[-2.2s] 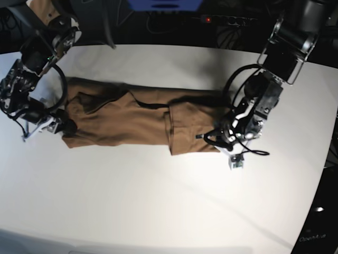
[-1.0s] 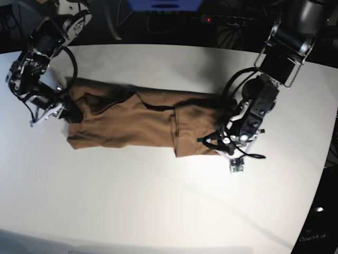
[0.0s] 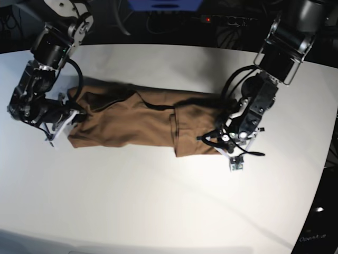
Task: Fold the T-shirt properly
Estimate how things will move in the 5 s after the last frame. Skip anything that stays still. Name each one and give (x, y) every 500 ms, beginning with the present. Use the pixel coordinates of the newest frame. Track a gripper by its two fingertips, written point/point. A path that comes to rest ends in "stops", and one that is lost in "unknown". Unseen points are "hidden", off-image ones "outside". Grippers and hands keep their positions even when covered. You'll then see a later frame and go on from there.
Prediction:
brown T-shirt: (149, 119) (153, 120) (160, 121) (155, 122) (159, 124) (168, 126) (168, 126) (164, 126) stops
robot's left gripper: (229, 142)/(227, 143) (228, 142)/(227, 142) (229, 141)/(228, 141) (230, 141)/(229, 141) (230, 140)/(229, 140) (230, 140)/(229, 140) (229, 141)/(228, 141) (214, 139)/(213, 139) (212, 151)/(211, 151) (220, 143)/(219, 143) (239, 125)/(238, 125)
robot's right gripper: (86, 115)/(84, 115) (105, 114)/(104, 115) (119, 123)/(117, 124) (99, 127)/(98, 128) (110, 143)/(108, 144) (131, 129)/(129, 131) (157, 126)/(155, 127) (154, 146)/(152, 148) (156, 146)/(155, 148) (160, 146)/(158, 148) (152, 147)/(151, 148)

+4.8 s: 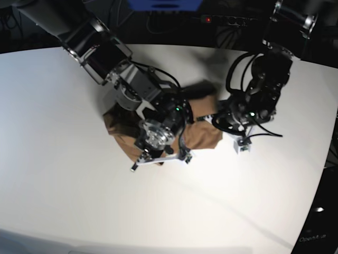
brown T-shirt: (164, 124) (166, 124) (171, 124) (174, 123) (177, 123) (180, 122) (180, 122) (180, 122) (180, 122) (179, 122) (178, 125)
robot's left gripper: (225, 120)/(224, 121) (259, 127)/(258, 127) (275, 124)/(274, 124) (278, 118)/(277, 118) (277, 114)/(276, 114) (277, 111)/(276, 111) (276, 112)/(275, 112) (275, 110)/(274, 110) (273, 110)/(272, 110) (268, 109)/(267, 109) (264, 106)/(263, 106)
robot's right gripper: (151, 145)/(149, 147) (159, 146)/(158, 148) (179, 141)/(177, 143) (188, 136)/(187, 138) (197, 138)/(196, 140) (217, 127)/(216, 129) (210, 129)/(209, 131) (220, 116)/(213, 134) (226, 103)/(221, 139) (184, 128)/(175, 162) (186, 126)/(177, 163)

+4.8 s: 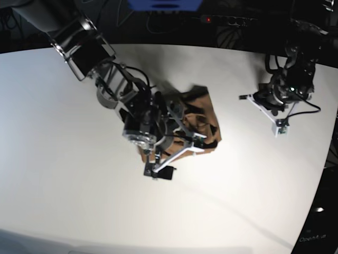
brown T-shirt: (178, 124) (178, 125) (176, 125) (175, 125) (176, 126) (177, 128) (180, 132) (181, 133) (181, 133) (181, 137) (166, 140)
robot's left gripper: (265, 106)/(264, 106) (264, 105)/(263, 106) (250, 94)/(249, 94) (227, 81)/(226, 80) (212, 89)/(211, 89) (211, 102)/(210, 102) (247, 144)/(246, 143) (242, 139)/(241, 139) (233, 121)/(232, 121) (228, 132)/(227, 132) (216, 162)/(215, 161)
robot's right gripper: (179, 131)/(170, 165) (187, 139)/(178, 177) (143, 158)/(143, 159) (131, 150)/(131, 150) (133, 136)/(133, 137) (134, 127)/(133, 127) (100, 127)/(99, 127) (98, 125)/(98, 126) (114, 151)/(114, 151) (103, 144)/(102, 144) (73, 139)/(72, 139)

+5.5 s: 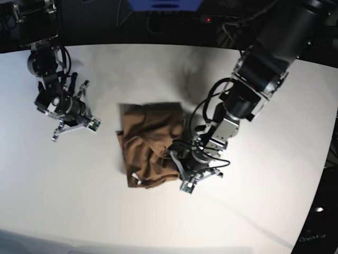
robot's left gripper: (184, 179)/(183, 178) (179, 200)/(178, 199) (238, 172)/(237, 171) (242, 155)/(241, 155) (221, 173)/(220, 173) (206, 178)/(205, 177) (200, 187)/(198, 187) (187, 185)/(186, 185) (185, 184)/(184, 184) (183, 186)/(182, 185) (187, 184)/(186, 184)
robot's right gripper: (84, 120)/(84, 121) (81, 119)/(81, 120) (88, 145)/(88, 145) (122, 152)/(122, 152) (126, 131)/(125, 131) (130, 124)/(130, 125) (141, 111)/(141, 111) (143, 113)/(142, 113) stops

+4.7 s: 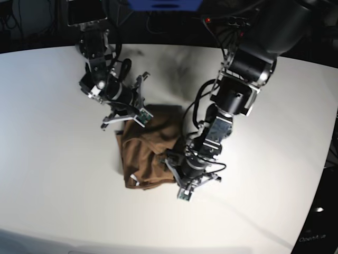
robot's left gripper: (182, 185)/(181, 184) (203, 210)/(202, 210) (174, 196)/(173, 195) (180, 182)/(179, 182) (179, 177)/(178, 176) (181, 188)/(180, 188) (175, 187)/(174, 186) (174, 190)/(173, 189) (176, 183)/(175, 182) (181, 189)/(180, 189) (212, 217)/(211, 217)
robot's right gripper: (142, 113)/(142, 114) (143, 113)/(142, 114) (144, 115)/(144, 115) (144, 115)/(144, 115) (144, 115)/(144, 115) (143, 115)/(143, 115) (143, 115)/(143, 115) (143, 115)/(143, 115) (143, 115)/(143, 115) (143, 114)/(143, 114) (133, 117)/(132, 118)

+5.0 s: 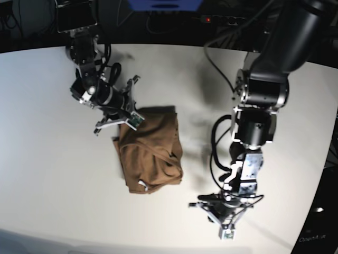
robot's left gripper: (208, 217)/(207, 216) (226, 175)/(225, 174) (236, 120)/(235, 119) (248, 97)/(247, 97) (258, 79)/(257, 78) (260, 77)/(258, 77) (257, 77)/(256, 76) (279, 82)/(278, 81) (305, 70)/(304, 69) (285, 38)/(284, 38) (225, 14)/(224, 14)
robot's right gripper: (134, 117)/(134, 117) (118, 125)/(118, 125) (136, 131)/(136, 132) (150, 144)/(150, 145) (174, 126)/(173, 126) (160, 138)/(160, 139) (121, 152)/(121, 152) (48, 101)/(48, 102) (38, 65)/(38, 65) (54, 21)/(54, 21) (90, 10)/(89, 10)

